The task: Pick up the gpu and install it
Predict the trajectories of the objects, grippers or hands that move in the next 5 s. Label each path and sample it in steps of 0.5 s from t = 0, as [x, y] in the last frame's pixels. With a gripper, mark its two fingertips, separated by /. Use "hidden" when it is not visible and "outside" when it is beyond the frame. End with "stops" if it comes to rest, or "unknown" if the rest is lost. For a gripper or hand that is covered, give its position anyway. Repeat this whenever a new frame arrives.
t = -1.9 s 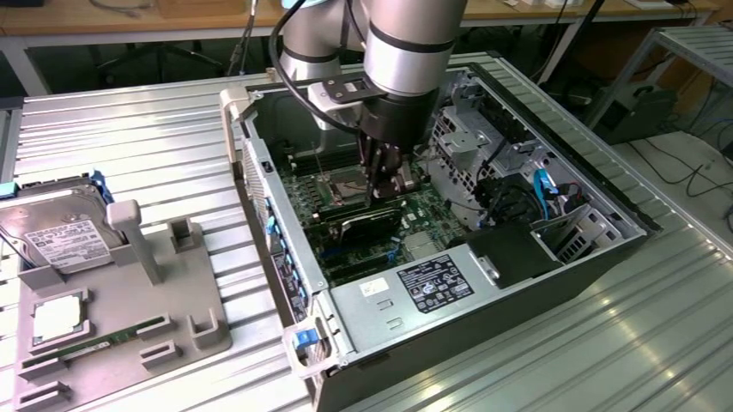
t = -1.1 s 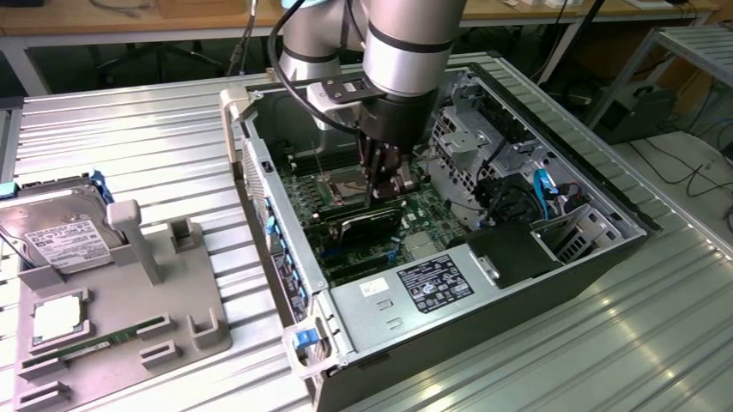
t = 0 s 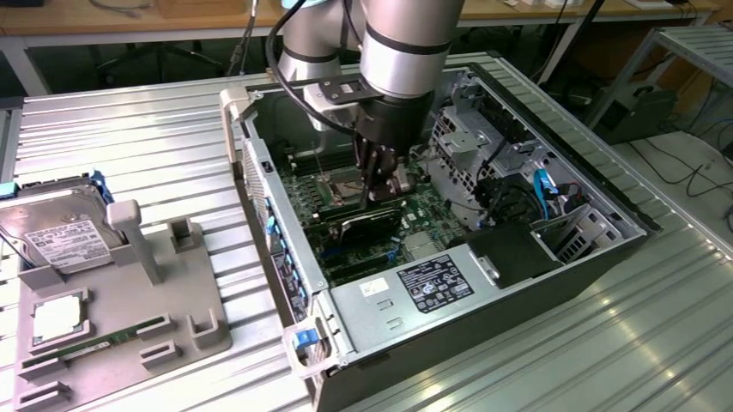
gripper: [371, 204]/[371, 204] [364, 205]/[364, 206] [354, 207]/[354, 208] [347, 208]/[347, 209] [342, 209]/[342, 209] [335, 210]/[335, 210] [333, 210]/[333, 210] [327, 211]/[327, 211] [321, 210]/[321, 210] [313, 206]/[313, 206] [306, 207]/[306, 207]

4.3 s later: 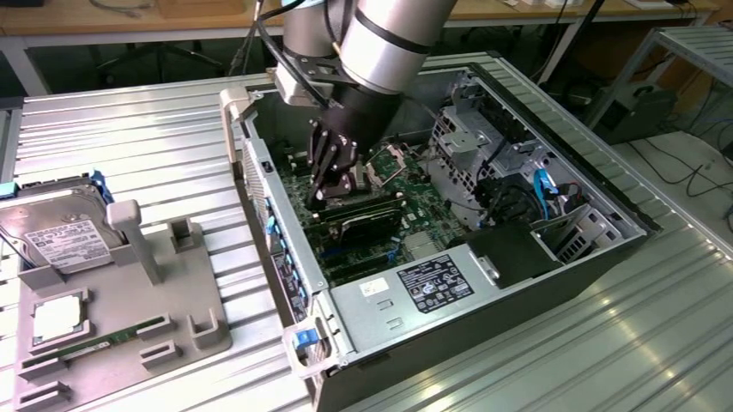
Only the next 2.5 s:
gripper: [316, 206]/[316, 207] [309, 207]/[309, 207] [302, 207]/[302, 207] [297, 207]/[297, 208] stops

